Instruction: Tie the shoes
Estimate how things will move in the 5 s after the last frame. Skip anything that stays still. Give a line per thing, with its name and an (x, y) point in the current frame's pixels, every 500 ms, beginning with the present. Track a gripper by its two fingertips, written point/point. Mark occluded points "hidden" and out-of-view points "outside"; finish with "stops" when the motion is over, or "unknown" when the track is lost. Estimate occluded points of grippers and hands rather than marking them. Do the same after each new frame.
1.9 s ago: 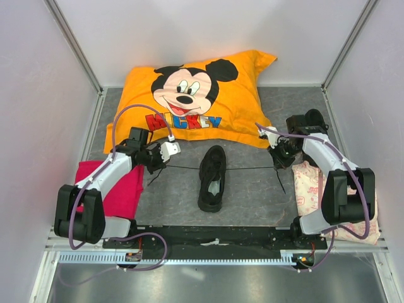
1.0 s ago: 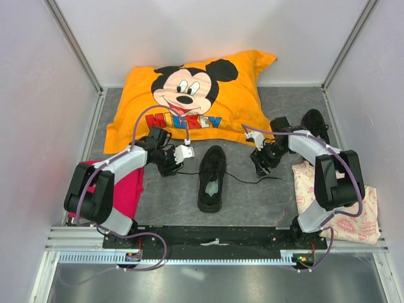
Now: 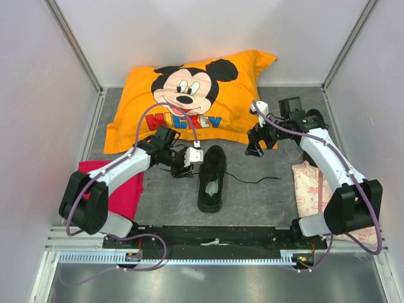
black shoelace: (221, 174) (221, 174) (221, 174) (222, 174) (222, 174) (222, 173) (222, 173) (221, 172) (221, 172) (221, 171) (211, 162)
robot's left gripper: (193, 167)/(193, 176) (202, 168)/(201, 173) (202, 172)/(202, 172) (207, 164)/(207, 164) (209, 163)/(209, 163) (210, 162)/(210, 162) (208, 159)/(208, 159) (204, 152)/(204, 152) (206, 155)/(206, 155) stops
robot's right gripper: (246, 152)/(256, 139) (252, 165)/(262, 152) (254, 169)/(264, 156) (254, 176)/(263, 165) (243, 182)/(249, 172) (228, 179)/(231, 170) (235, 183)/(235, 183) (238, 183)/(238, 183) (243, 185)/(246, 177) (253, 183)/(253, 183) (233, 126)/(233, 126)

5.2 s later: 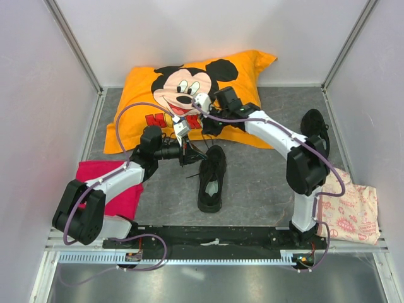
black shoelace: (206, 158) (208, 160) (206, 163) (206, 164) (206, 163) (206, 163) (207, 163) (207, 163) (207, 163) (207, 165) (209, 169)
robot's left gripper: (207, 156)/(207, 156) (206, 157)/(206, 157) (207, 158)/(207, 158) (207, 157)/(207, 157) (204, 154)/(205, 159) (189, 142)/(191, 150) (202, 156)/(203, 164) (203, 161)/(204, 166) (202, 166)/(202, 166) (195, 156)/(195, 156) (202, 179)/(202, 179)
robot's right gripper: (204, 132)/(204, 132) (216, 140)/(219, 134) (210, 155)/(211, 150) (208, 159)/(209, 156) (210, 161)/(210, 161) (211, 161)/(211, 161) (210, 165)/(210, 165) (210, 165)/(210, 165) (211, 165)/(211, 165) (215, 164)/(215, 164) (215, 160)/(215, 160)

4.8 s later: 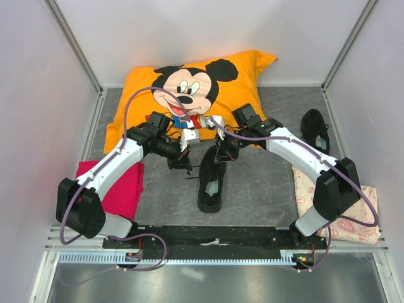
black shoelace: (207, 167) (211, 171) (213, 172) stops
robot's left gripper: (192, 169)/(192, 169) (217, 178)/(217, 178) (229, 168)/(229, 168) (232, 168)/(232, 168) (219, 183)/(220, 186) (198, 164)/(200, 171) (202, 154)/(204, 162) (206, 163)/(206, 163) (201, 159)/(201, 159) (201, 162)/(201, 162) (199, 163)/(199, 163)
robot's right gripper: (215, 161)/(215, 161) (214, 159)/(214, 159) (213, 159)/(213, 159) (213, 159)/(213, 159) (212, 159)/(212, 159) (210, 160)/(210, 160) (207, 163)/(207, 163) (207, 164)/(207, 164) (212, 172)/(215, 164) (215, 181)/(218, 172) (223, 183)/(223, 183)

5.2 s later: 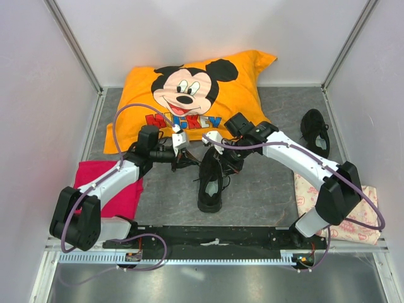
robot's left gripper: (199, 162)/(199, 162) (194, 162)/(194, 162) (192, 160)/(194, 166) (196, 161)/(200, 176) (208, 161)/(214, 175) (209, 162)/(216, 173) (210, 165)/(211, 166) (210, 167)/(210, 167) (212, 171)/(212, 171) stops
robot's right gripper: (223, 176)/(223, 176) (229, 179)/(229, 179) (221, 174)/(221, 174) (217, 174)/(217, 174) (212, 169)/(212, 169) (207, 165)/(207, 165) (207, 162)/(207, 162) (212, 164)/(217, 159) (221, 166)/(218, 154) (218, 174)/(213, 166) (214, 172)/(210, 166)

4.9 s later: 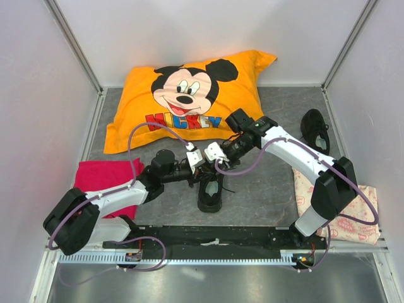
robot's left gripper: (214, 173)/(214, 173) (214, 173)/(214, 173) (213, 172)/(213, 172) (208, 164)/(211, 170) (207, 161)/(211, 168) (208, 161)/(210, 163) (206, 158)/(211, 165) (209, 164)/(210, 164) (209, 166)/(209, 166) (211, 169)/(211, 169) (211, 170)/(211, 170)
robot's right gripper: (215, 173)/(212, 168) (212, 171)/(209, 167) (213, 169)/(213, 169) (212, 167)/(212, 167) (209, 164)/(209, 164) (207, 162)/(207, 162) (207, 162)/(207, 162) (207, 162)/(207, 162) (208, 164)/(209, 161) (218, 165)/(216, 154) (216, 173)/(211, 165)

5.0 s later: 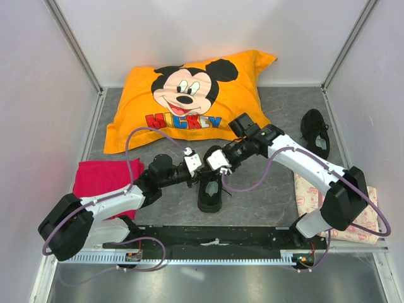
robot's left gripper: (211, 170)/(211, 170) (211, 171)/(211, 171) (212, 171)/(212, 171) (212, 171)/(212, 171) (208, 164)/(211, 171) (202, 159)/(207, 167) (204, 158)/(208, 166) (205, 161)/(209, 167) (206, 162)/(208, 164) (207, 163)/(208, 166) (208, 165)/(208, 165)
robot's right gripper: (216, 173)/(211, 165) (213, 172)/(209, 167) (211, 170)/(209, 168) (211, 168)/(211, 168) (213, 168)/(213, 168) (210, 163)/(210, 163) stops

